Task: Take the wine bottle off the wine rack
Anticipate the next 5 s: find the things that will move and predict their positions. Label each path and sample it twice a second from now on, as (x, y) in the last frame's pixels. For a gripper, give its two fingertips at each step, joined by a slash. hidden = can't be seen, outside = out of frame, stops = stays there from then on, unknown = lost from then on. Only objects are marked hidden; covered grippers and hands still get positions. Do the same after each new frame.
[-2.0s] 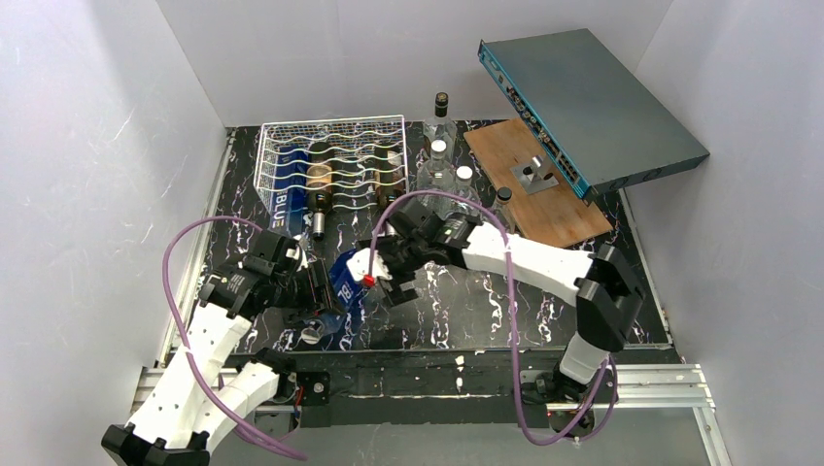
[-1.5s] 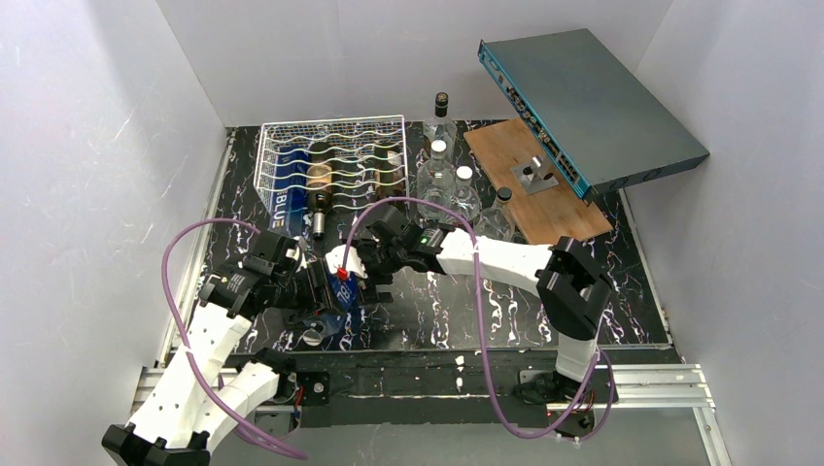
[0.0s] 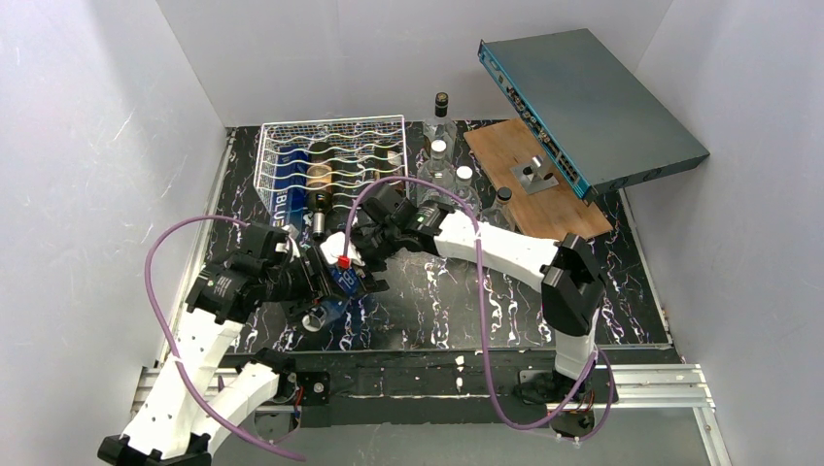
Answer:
blue square bottle: (341, 286) (358, 284) (374, 282) (388, 279) (399, 276) (408, 272) (411, 270) (413, 269) (415, 268) (415, 272) (415, 274)
left gripper: (341, 300)/(324, 282) (353, 296)/(340, 279) (365, 293)/(356, 276) (362, 288)/(363, 267) (344, 282)/(360, 253) (335, 287)/(367, 255) (364, 284)/(376, 251) (393, 281)/(386, 247) (409, 279)/(392, 243) (410, 274)/(390, 239) (414, 267)/(391, 232)
right gripper: (363, 291)/(341, 266) (380, 291)/(361, 266) (396, 291)/(380, 266) (406, 289)/(394, 264) (410, 286)/(402, 258) (413, 282)/(411, 251) (415, 280)/(413, 249) (416, 279)/(416, 248) (417, 280)/(419, 247) (417, 286)/(420, 247) (417, 290)/(420, 247)

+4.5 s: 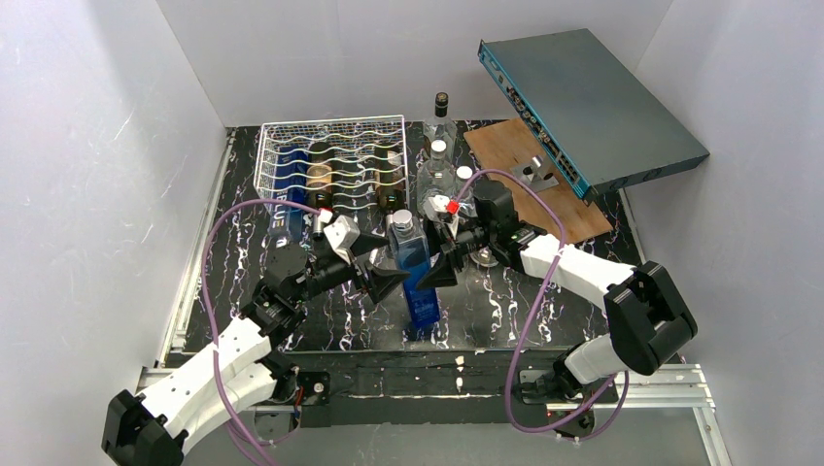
blue square bottle: (415, 272) (415, 274) (415, 276) (416, 277) (414, 280) (404, 291) (373, 286) (332, 269) (300, 247) (266, 227) (253, 207)
left gripper: (409, 274)/(390, 239) (414, 267)/(391, 232) (419, 264)/(394, 232) (424, 265)/(398, 237) (424, 267)/(399, 240) (417, 279)/(394, 252) (388, 272)/(365, 250) (340, 276)/(334, 247) (314, 259)/(301, 233) (283, 220)/(260, 207) (267, 186)/(242, 180)
right gripper: (417, 286)/(420, 247) (417, 289)/(420, 247) (417, 292)/(420, 247) (418, 293)/(420, 248) (418, 295)/(419, 249) (418, 296)/(414, 254) (422, 295)/(408, 260) (427, 298)/(415, 261) stops

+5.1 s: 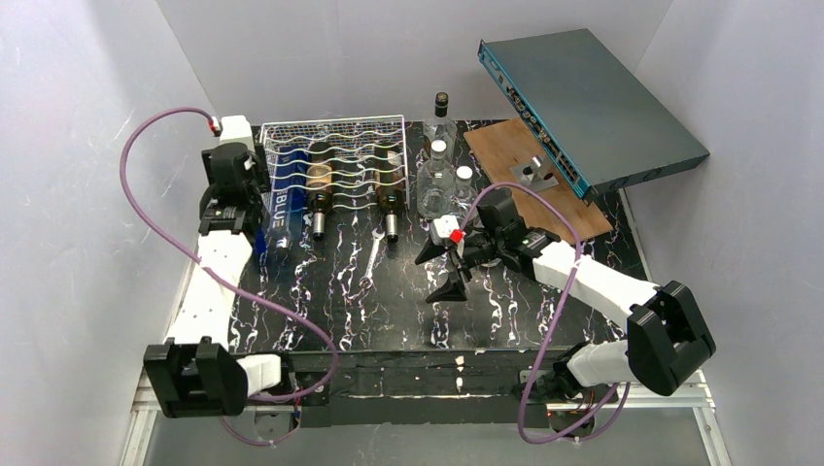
blue square bottle: (251, 203) (244, 186) (236, 169) (234, 166) stops
left gripper: (265, 180)/(239, 175) (252, 162)/(227, 160) (239, 143)/(215, 145) (233, 122)/(206, 129) (227, 101)/(198, 113) (211, 94)/(178, 111) (238, 164)/(197, 143) (265, 204)/(222, 170) (282, 217)/(243, 184) (286, 228)/(263, 189) (292, 223)/(273, 209)

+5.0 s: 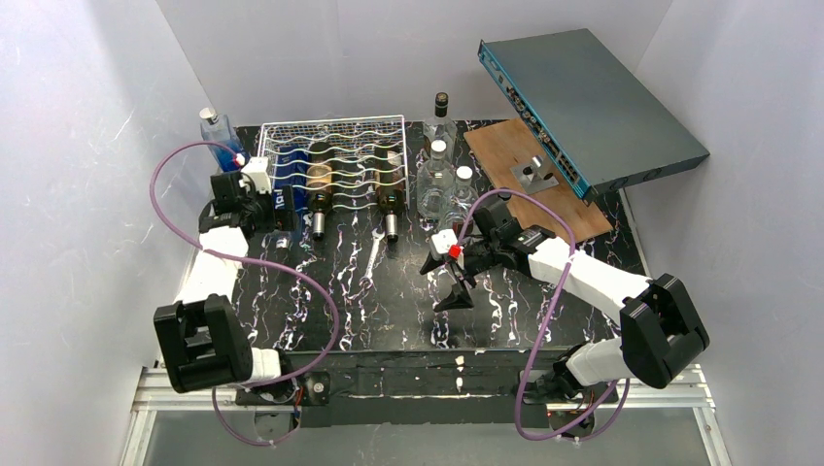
blue square bottle: (288, 196) (288, 196) (288, 196) (288, 196) (288, 196) (288, 196) (288, 196) (288, 196) (288, 196) (288, 202) (287, 215)
left gripper: (292, 223)/(273, 209) (294, 221)/(274, 209) (296, 220)/(275, 211) (296, 220)/(276, 212) (297, 220)/(276, 214) (297, 220)/(276, 215) (297, 220)/(276, 215) (296, 220)/(275, 215) (295, 222)/(274, 217) (292, 229)/(273, 222) (290, 242)/(271, 235)

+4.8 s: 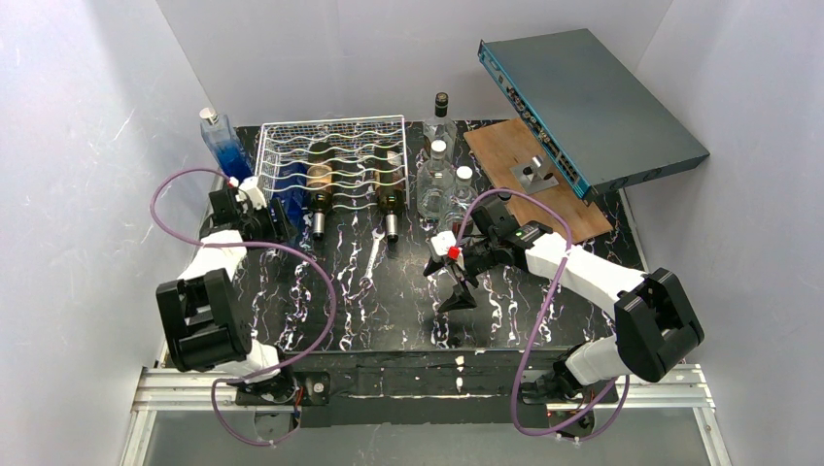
blue square bottle: (287, 209) (286, 222) (285, 235) (285, 247) (292, 246) (302, 238) (316, 231) (349, 230) (379, 248) (412, 261) (421, 267)
left gripper: (291, 236)/(272, 229) (288, 249)/(269, 241) (288, 262)/(269, 253) (288, 274)/(268, 264) (296, 274)/(274, 262) (307, 267)/(283, 254) (320, 261)/(295, 246) (345, 260)/(322, 243) (369, 273)/(351, 251) (401, 280)/(385, 260) (410, 282)/(395, 263)
right gripper: (438, 310)/(424, 274) (438, 310)/(424, 274) (438, 310)/(424, 274) (438, 310)/(424, 274) (438, 310)/(424, 274) (438, 310)/(424, 274) (438, 309)/(424, 273) (436, 299)/(423, 260) (434, 269)/(423, 224) (439, 270)/(421, 226) (437, 284)/(420, 245)

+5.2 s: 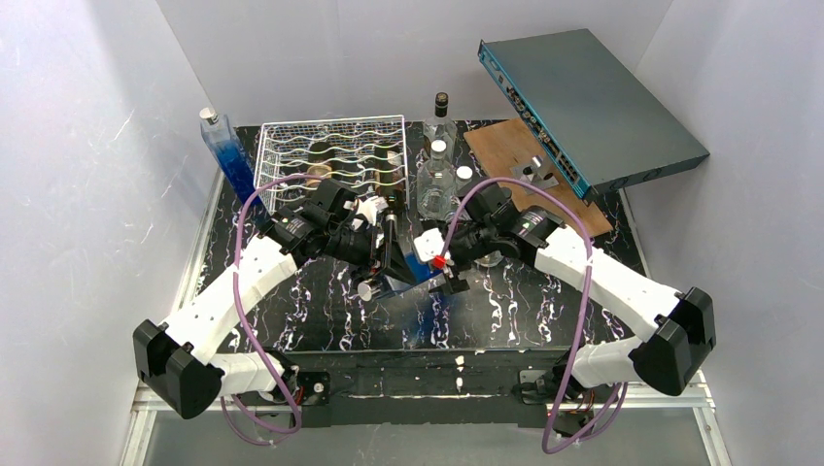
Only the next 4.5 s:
blue square bottle: (422, 269) (424, 273) (425, 276) (432, 290) (438, 288) (439, 283) (439, 278) stops
left gripper: (412, 283)/(397, 264) (414, 287)/(398, 268) (416, 291)/(400, 271) (393, 299)/(412, 282) (401, 285)/(401, 271) (407, 288)/(399, 264) (412, 294)/(399, 259) (423, 296)/(408, 252) (438, 292)/(420, 247) (449, 290)/(425, 246)
right gripper: (435, 290)/(420, 254) (436, 292)/(422, 258) (438, 295)/(423, 262) (449, 306)/(430, 273) (458, 304)/(439, 270) (454, 300)/(440, 264) (448, 295)/(440, 259) stops

